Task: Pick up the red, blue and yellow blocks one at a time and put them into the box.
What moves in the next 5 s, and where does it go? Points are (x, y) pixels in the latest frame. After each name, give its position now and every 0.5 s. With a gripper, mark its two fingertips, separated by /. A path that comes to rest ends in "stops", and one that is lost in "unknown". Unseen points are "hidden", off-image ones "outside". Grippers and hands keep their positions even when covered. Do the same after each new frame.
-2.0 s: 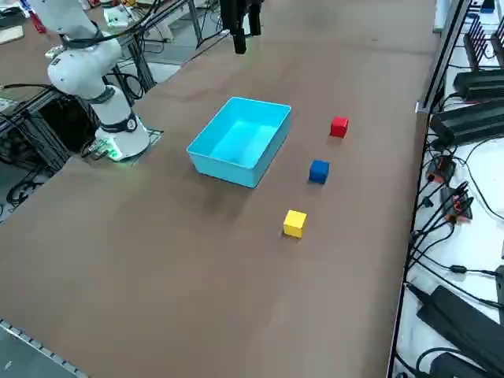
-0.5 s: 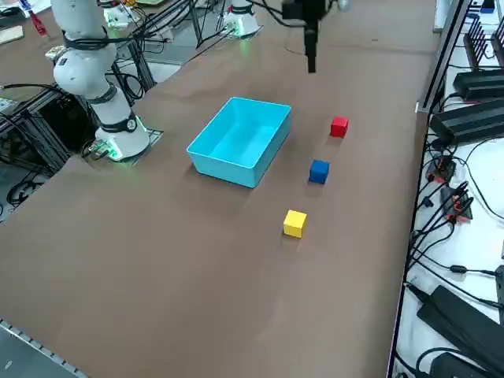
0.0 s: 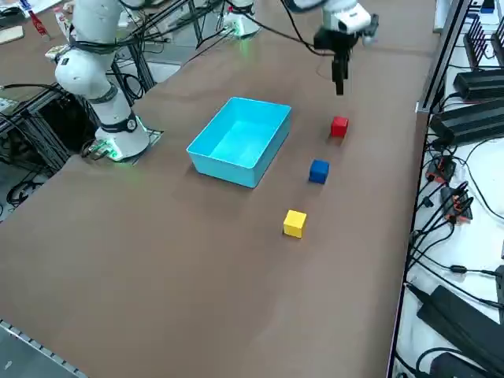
red block: (339, 127) (339, 127) (339, 127) (339, 127) (339, 128) (335, 121) (328, 107) (320, 93) (293, 100) (266, 108) (252, 115)
gripper: (340, 94)/(345, 78) (342, 113)/(348, 98) (340, 122)/(346, 107) (340, 127)/(344, 112) (339, 132)/(342, 117) (340, 134)/(342, 122) (342, 126)/(345, 116) (320, 101)/(325, 91) (272, 98)/(280, 88) (252, 113)/(260, 103) (248, 128)/(256, 118)

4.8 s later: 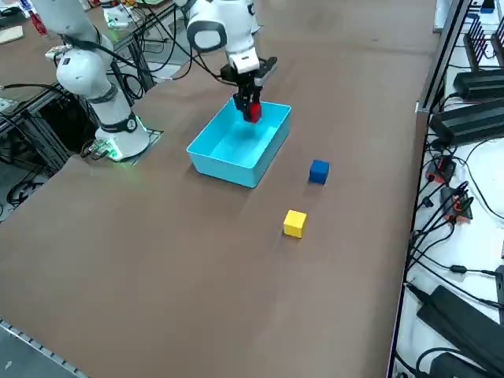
red block: (252, 112) (251, 118) (250, 125) stops
gripper: (249, 121)/(258, 111) (247, 133)/(255, 122) (246, 132)/(254, 122) (245, 131)/(256, 118) (250, 120)/(261, 106) (267, 120)/(278, 105) (302, 133)/(312, 117) (314, 154)/(322, 137) (315, 167)/(321, 149) (318, 176)/(324, 158) (319, 181)/(325, 163)

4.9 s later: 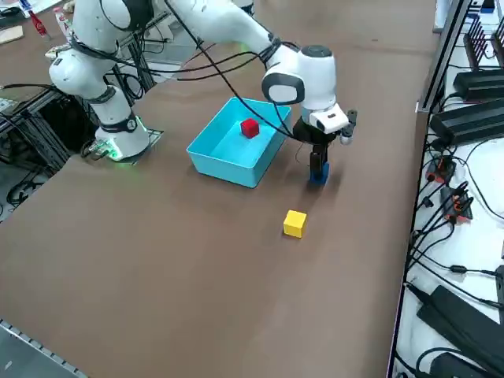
blue block: (319, 172) (318, 166) (307, 152) (285, 131) (267, 117) (263, 123) (263, 128) (265, 132) (266, 133) hidden hidden
gripper: (318, 180)/(324, 162) (322, 179)/(326, 166) (312, 145)/(317, 133) (285, 113)/(292, 102) (265, 127)/(272, 116) (260, 133)/(268, 122) (262, 136)/(269, 126) (262, 137)/(271, 124) (259, 128)/(269, 114) (256, 117)/(267, 102) (273, 139)/(284, 121)

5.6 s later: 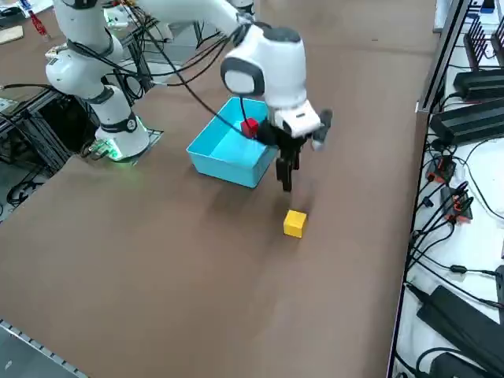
yellow block: (295, 224) (295, 224) (295, 224) (295, 225) (295, 224) (297, 218) (285, 177) (271, 138) (259, 138) (246, 138) (238, 139)
gripper: (288, 190)/(296, 169) (292, 212)/(299, 190) (296, 222)/(303, 200) (293, 231)/(301, 208) (295, 235)/(301, 217) (298, 230)/(303, 213) (292, 180)/(297, 163) (266, 134)/(274, 121) (238, 130)/(247, 118) (236, 140)/(244, 129) (236, 146)/(244, 135)

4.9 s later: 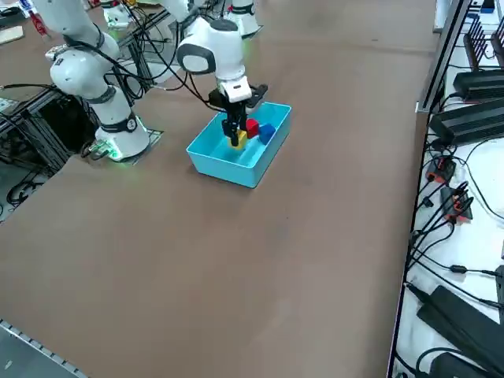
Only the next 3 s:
yellow block: (237, 139) (240, 141) (244, 144) stops
gripper: (236, 145)/(244, 134) (236, 146)/(245, 133) (242, 131)/(253, 116) (248, 88)/(261, 73) (254, 61)/(265, 47) (246, 44)/(257, 29) (235, 48)/(250, 31)

